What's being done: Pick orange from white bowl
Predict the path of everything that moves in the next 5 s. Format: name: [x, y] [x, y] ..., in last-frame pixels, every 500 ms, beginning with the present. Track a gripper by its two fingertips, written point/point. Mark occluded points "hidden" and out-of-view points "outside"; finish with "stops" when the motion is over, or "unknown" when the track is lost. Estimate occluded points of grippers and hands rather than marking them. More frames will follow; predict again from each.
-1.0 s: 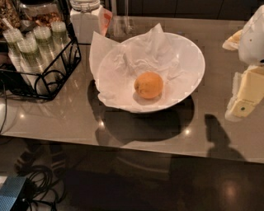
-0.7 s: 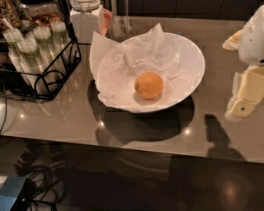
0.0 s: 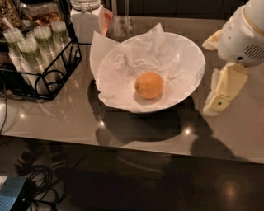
robot gripper: [209, 113]/[204, 46] [185, 103]/[181, 42] [159, 92]/[153, 36] [154, 84]/[151, 50] [150, 84]/[148, 57] [148, 87]/[146, 61] [145, 91]/[143, 66] [146, 95]/[144, 70] [146, 99]/[145, 75] [145, 99]/[143, 76] [144, 99]/[143, 78]

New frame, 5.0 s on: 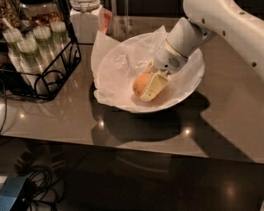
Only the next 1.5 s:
orange: [147, 87] [146, 75] [149, 66] [171, 67]
robot gripper: [144, 99]/[143, 78] [143, 89]/[141, 65] [147, 82]/[142, 55] [166, 88]/[161, 55]

